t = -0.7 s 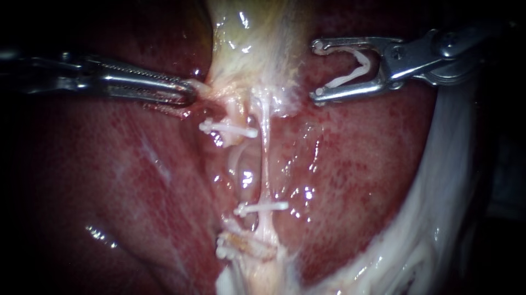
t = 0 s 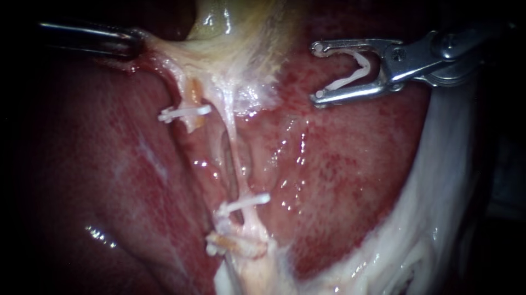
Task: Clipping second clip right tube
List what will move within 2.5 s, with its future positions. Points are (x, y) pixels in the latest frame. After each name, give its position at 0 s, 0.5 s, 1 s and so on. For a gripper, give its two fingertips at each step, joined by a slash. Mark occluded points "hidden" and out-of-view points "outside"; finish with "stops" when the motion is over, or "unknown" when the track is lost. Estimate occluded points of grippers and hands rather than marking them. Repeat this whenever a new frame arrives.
white surgical clip: (343, 72) (314, 142) (279, 173) (252, 195) (241, 202) (243, 208)
white surgical clip: (244, 203) (242, 203) (241, 204) (239, 206) (236, 211) (236, 214)
right gripper: (313, 48)/(313, 101) (284, 120)/(283, 169) (251, 155)/(250, 200) (224, 181)/(225, 221) (209, 194)/(215, 227) (211, 207)/(217, 232)

